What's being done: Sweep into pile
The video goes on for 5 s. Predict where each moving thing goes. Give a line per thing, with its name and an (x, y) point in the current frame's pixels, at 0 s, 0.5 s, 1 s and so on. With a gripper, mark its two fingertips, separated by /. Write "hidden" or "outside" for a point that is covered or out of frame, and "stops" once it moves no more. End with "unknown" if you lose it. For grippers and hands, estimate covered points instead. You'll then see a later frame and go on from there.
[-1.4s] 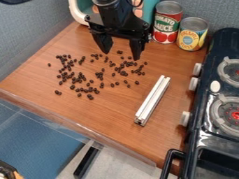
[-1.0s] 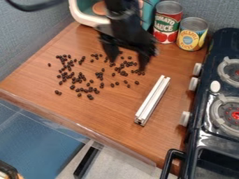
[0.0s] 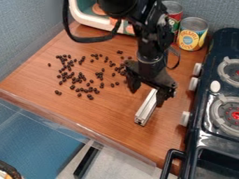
silver aluminum bar: (152, 100) (147, 97) (141, 94) (113, 78) (65, 61) (42, 59) (38, 58) (34, 57) (37, 62) (42, 64) (50, 69)
black robot gripper: (133, 93)/(159, 107) (131, 95)/(150, 106) (128, 97)/(142, 105) (99, 83)/(109, 90) (50, 67)/(59, 74) (27, 65)/(36, 71) (25, 64)/(33, 69) (23, 62)/(31, 67) (26, 66)/(34, 71) (31, 70)/(39, 74) (39, 75)/(47, 80)

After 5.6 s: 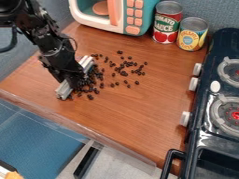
silver aluminum bar: (75, 77) (94, 83) (114, 95) (108, 86) (84, 63) (49, 59) (41, 61) (45, 59) (64, 49) (102, 52) (118, 64)
dark coffee beans: (102, 76) (111, 80) (124, 87) (130, 89) (131, 90) (131, 90) (131, 90) (131, 90) (131, 90) (133, 91) (137, 95)
black robot gripper: (64, 83)/(73, 89) (82, 89)/(92, 95) (102, 101)/(113, 107) (95, 91)/(106, 97) (71, 67)/(80, 72) (36, 63)/(45, 68) (29, 65)/(37, 70) (33, 63)/(42, 68) (53, 52)/(61, 56) (92, 55)/(99, 61) (108, 67)/(114, 73)

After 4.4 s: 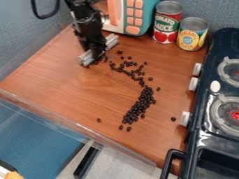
silver aluminum bar: (99, 50) (115, 62) (130, 73) (140, 80) (129, 69) (117, 61) (101, 62) (86, 64) (70, 65) (93, 79) (111, 90)
dark coffee beans: (132, 90) (136, 94) (141, 98) (145, 101) (147, 105) (149, 108) stops
black robot gripper: (89, 53)/(96, 58) (105, 64)/(111, 71) (120, 76)/(127, 83) (130, 83)/(136, 91) (117, 72)/(123, 80) (104, 63)/(109, 72) (89, 65)/(95, 73) (75, 66)/(80, 74) (60, 68)/(65, 75) (82, 81)/(88, 90) (99, 92)/(106, 101)

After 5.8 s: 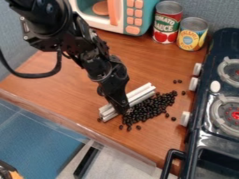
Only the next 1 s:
silver aluminum bar: (127, 102) (129, 107) (123, 88)
dark coffee beans: (150, 108) (151, 113) (151, 115)
black robot gripper: (115, 106)/(122, 114) (118, 111)/(124, 120) (110, 90)/(116, 99)

